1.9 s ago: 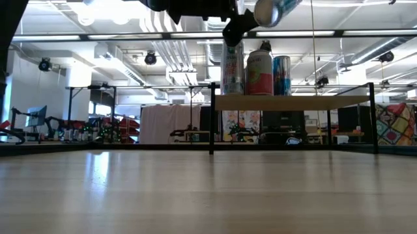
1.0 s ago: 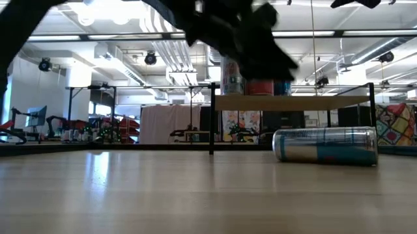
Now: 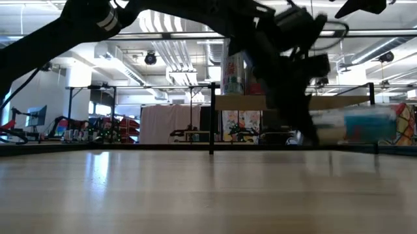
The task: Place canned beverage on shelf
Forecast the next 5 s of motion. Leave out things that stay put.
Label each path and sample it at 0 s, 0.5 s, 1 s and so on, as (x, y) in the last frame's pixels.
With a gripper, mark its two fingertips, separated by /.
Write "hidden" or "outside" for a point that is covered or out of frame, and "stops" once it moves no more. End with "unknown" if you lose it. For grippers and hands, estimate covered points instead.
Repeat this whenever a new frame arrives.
blue and silver slim can: (348, 126) (328, 44) (298, 40) hidden hidden hidden hidden (228, 0) (264, 8) (295, 39) (295, 59)
robot's left gripper: (308, 137)/(311, 139) (298, 65)/(301, 55) (252, 38)/(252, 22) outside outside outside outside (222, 7)/outside (213, 10)/outside (210, 13)/outside (211, 17)/outside
robot's right gripper: (329, 2)/(334, 17) outside/(329, 6) outside outside outside outside outside outside outside (304, 19)/(308, 28) (295, 49)/(299, 54)

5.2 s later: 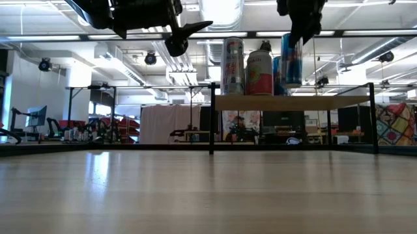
blue and silver slim can: (292, 60) (290, 72) stops
robot's left gripper: (211, 20)/outside (210, 24)/outside (209, 28)/outside (209, 29)/outside (205, 17)/outside (206, 3)/outside (161, 15)/(160, 2) (121, 28)/(120, 26) (118, 50)/(118, 50) (99, 34)/(99, 34) (109, 33)/(109, 33)
robot's right gripper: (291, 47)/(294, 52) (289, 58)/(291, 62) (289, 58)/(291, 64) (287, 53)/(290, 59) (298, 27)/(304, 36) outside outside outside (282, 1)/(282, 1) (305, 21)/(305, 21) (324, 30)/(324, 30)

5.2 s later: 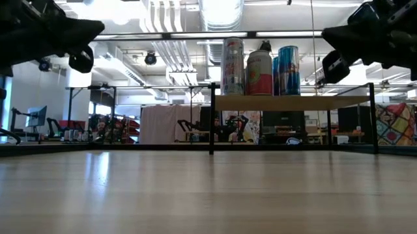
robot's left gripper: (104, 28)/(104, 27) (103, 35)/(103, 35) (104, 39)/(104, 39) (107, 57)/(107, 57) (109, 63)/(109, 63) (110, 68)/(110, 68) (110, 68)/(110, 68) (117, 67)/(117, 67) (120, 63)/(120, 63) (124, 66)/(124, 66) (114, 54)/(114, 54)
robot's right gripper: (324, 29)/(324, 29) (321, 26)/(321, 26) (339, 25)/(339, 25) (339, 27)/(339, 27) (339, 28)/(339, 28) (338, 36)/(338, 36) (338, 36)/(338, 36) (338, 36)/(338, 36) (344, 33)/(344, 33) (343, 37)/(343, 37) (343, 38)/(343, 38)

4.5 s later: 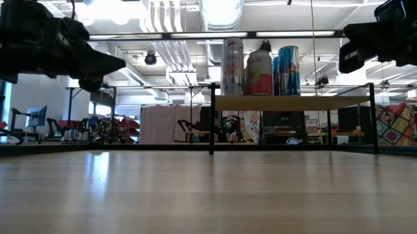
robot's left gripper: (124, 66)/(124, 66) (114, 54)/(114, 54) (107, 61)/(107, 61) (107, 56)/(107, 56) (108, 51)/(108, 51) stops

